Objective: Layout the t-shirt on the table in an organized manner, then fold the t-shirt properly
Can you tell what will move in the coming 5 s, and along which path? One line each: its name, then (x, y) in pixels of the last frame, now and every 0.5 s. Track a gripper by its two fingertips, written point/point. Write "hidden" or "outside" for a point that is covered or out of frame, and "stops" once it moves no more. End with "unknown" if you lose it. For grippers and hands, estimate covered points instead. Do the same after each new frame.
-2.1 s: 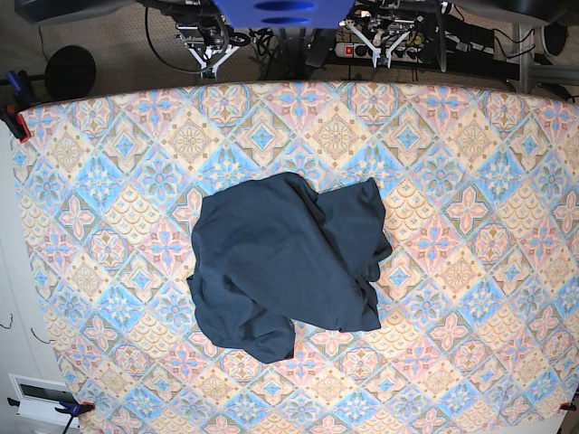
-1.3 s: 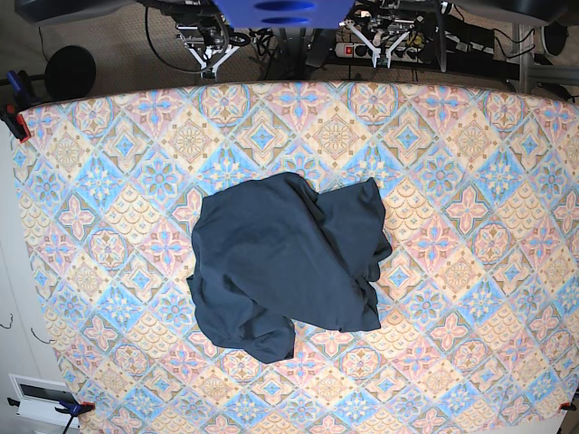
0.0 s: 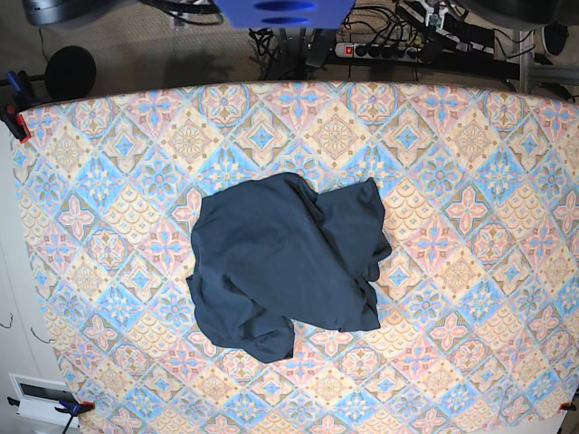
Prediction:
dark blue t-shirt: (284, 261) (284, 261) (284, 261) (284, 261) (284, 261) (284, 261) (284, 261) (281, 265) (244, 254) (209, 232) (209, 232)
robot's left gripper: outside (452, 3)/(451, 3) (471, 64)/(470, 64) (467, 127)/(466, 127) (449, 148)/(435, 146) (449, 147)/(434, 145) (449, 147)/(434, 145) (450, 148)/(435, 146) (451, 172)/(436, 170) (435, 202)/(420, 199) (414, 199)/(387, 195)
robot's right gripper: outside (132, 9)/(132, 9) (113, 62)/(112, 62) (204, 127)/(204, 127) (287, 202)/(276, 208) (318, 199)/(300, 213) (299, 196)/(290, 203) (250, 215)/(249, 215) (119, 188)/(118, 188) (46, 190)/(45, 190) (65, 195)/(60, 194)

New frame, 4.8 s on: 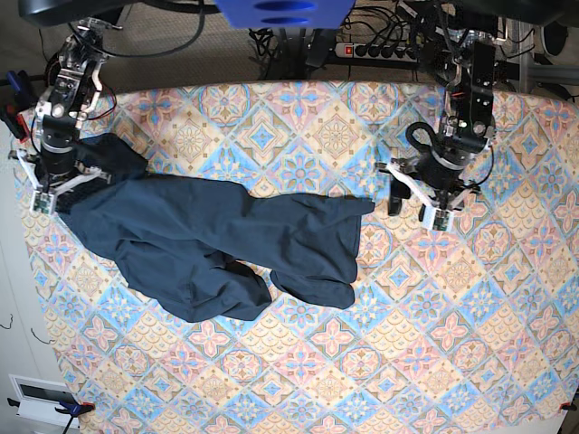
dark blue t-shirt: (209, 232) (209, 232) (209, 232) (210, 232) (214, 232) (252, 209) (291, 184) (291, 184) (291, 184) (301, 189) (344, 207)
robot's left gripper: (424, 211)/(398, 207) (383, 192)/(359, 187) (402, 206)/(402, 206) (385, 208)/(348, 202) (360, 199)/(359, 199) (451, 178)/(450, 178) (496, 140)/(495, 140) (510, 166)/(483, 165) (472, 225)/(448, 229) (428, 262)/(427, 262) (529, 317)/(529, 317)
robot's right gripper: (58, 193)/(57, 193) (70, 196)/(64, 194) (75, 197)/(69, 196) (88, 198)/(82, 197) (88, 199)/(82, 198) (134, 199)/(127, 200) (133, 200)/(127, 200) (133, 200)/(127, 200) (134, 200)/(128, 200) (138, 199)/(131, 199) (155, 208)/(148, 209)

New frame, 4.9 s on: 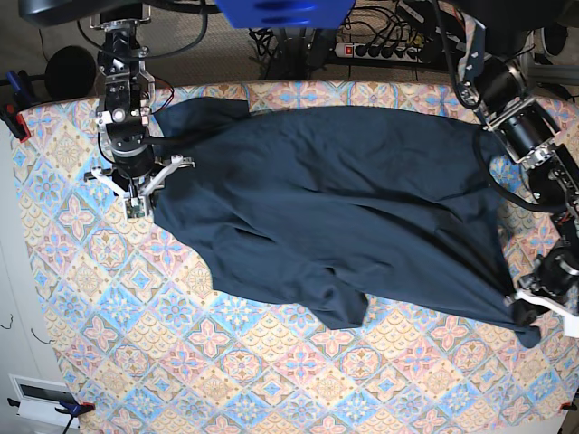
dark blue t-shirt: (342, 207) (351, 204) (351, 204) (351, 204) (351, 204) (351, 204) (341, 212) (329, 224) (311, 246) (301, 250) (301, 250)
robot's left gripper: (514, 314)/(513, 314) (545, 260)/(522, 279) (529, 222)/(511, 233) (502, 191)/(482, 199) (491, 173)/(471, 180) (490, 167)/(470, 174) (490, 167)/(470, 175) (490, 167)/(470, 174) (492, 173)/(471, 180) (490, 177)/(469, 183) (451, 177)/(437, 179)
robot's right gripper: (152, 196)/(145, 197) (185, 227)/(169, 232) (222, 272)/(206, 282) (239, 267)/(227, 281) (266, 270)/(254, 284) (257, 283)/(245, 296) (249, 284)/(246, 288) (198, 329)/(196, 330) (131, 339)/(127, 340) (139, 298)/(122, 304) (127, 261)/(108, 266)

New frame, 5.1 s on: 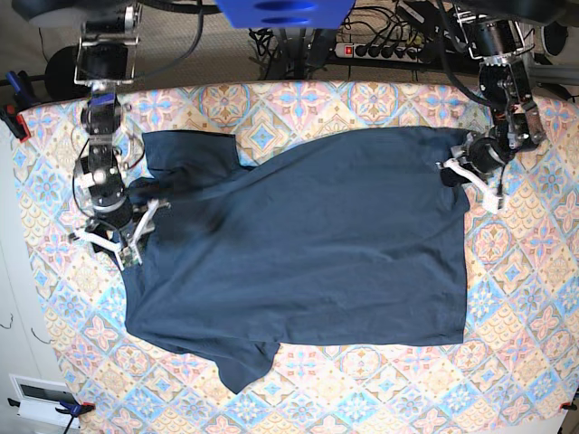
dark blue t-shirt: (301, 250) (327, 235) (353, 220) (353, 220) (354, 220) (336, 226) (299, 248) (302, 245) stops
robot's left gripper: (446, 175)/(445, 176) (509, 182)/(508, 182) (503, 173)/(502, 173) (503, 174)/(502, 174) (503, 174)/(502, 174) (493, 178)/(492, 179) (462, 191)/(461, 192) (481, 168)/(458, 176) (499, 152)/(478, 162) (495, 129)/(474, 139) (502, 126)/(479, 134)
robot's right gripper: (136, 246)/(117, 252) (152, 191)/(135, 196) (183, 169)/(167, 176) (197, 175)/(181, 180) (204, 175)/(197, 176) (157, 212)/(154, 211) (102, 243)/(97, 241) (120, 170)/(104, 171) (177, 140)/(161, 142) (186, 136)/(185, 136) (170, 128)/(165, 130)

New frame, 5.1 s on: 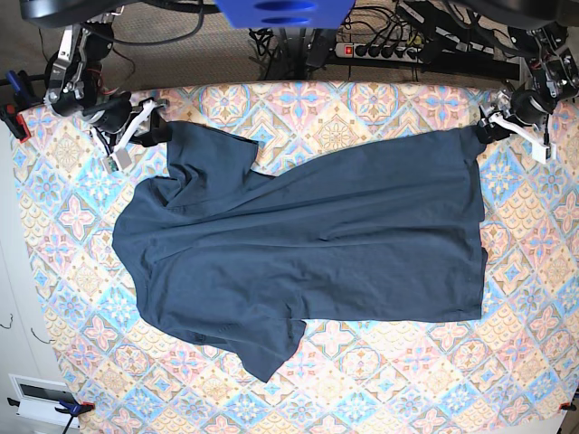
dark blue t-shirt: (303, 243) (303, 243) (302, 241) (296, 229) (295, 226) (297, 212) (297, 216) (297, 234) (297, 244) stops
robot's left gripper: (502, 126)/(479, 133) (502, 126)/(479, 133) (501, 118)/(478, 125) (490, 121)/(466, 126) (488, 123)/(464, 129) (470, 120)/(469, 120) (481, 104)/(481, 104) (502, 162)/(501, 163) (493, 207)/(492, 207) (479, 217)/(478, 218) (504, 201)/(479, 218)
robot's right gripper: (170, 127)/(159, 131) (184, 120)/(167, 125) (184, 130)/(183, 130) (166, 89)/(165, 89) (158, 101)/(157, 101) (152, 78)/(151, 79) (154, 71)/(154, 72) (150, 138)/(149, 138) (151, 199)/(151, 199) (159, 213)/(158, 213) (169, 215)/(157, 216)

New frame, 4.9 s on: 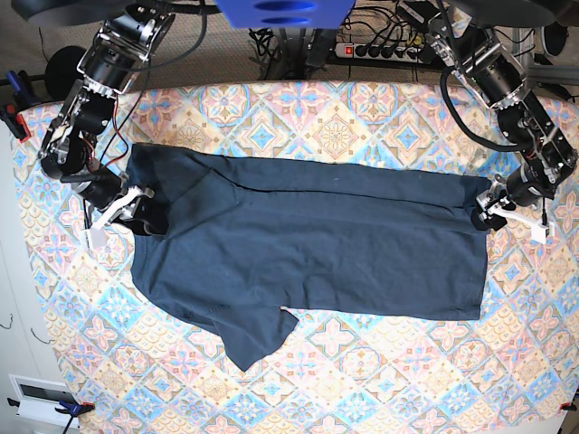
dark blue t-shirt: (297, 244) (297, 244) (297, 243) (297, 242) (298, 241) (302, 237) (308, 232) (308, 232) (309, 228) (312, 207) (309, 195)
robot's left gripper: (499, 204)/(475, 220) (502, 164)/(478, 180) (482, 177)/(458, 194) (455, 192)/(454, 193) (456, 179)/(455, 180) (458, 172)/(457, 172) (470, 163)/(469, 163) (470, 163)/(469, 163) (470, 163)/(470, 163) (478, 133)/(477, 134) (480, 116)/(476, 119)
robot's right gripper: (169, 219)/(157, 220) (155, 168)/(143, 168) (155, 148)/(142, 150) (158, 119)/(144, 122) (163, 141)/(144, 141) (155, 161)/(147, 160) (135, 142)/(127, 140) (151, 145)/(136, 143) (155, 150)/(154, 150) (155, 110)/(154, 110) (150, 96)/(148, 96)

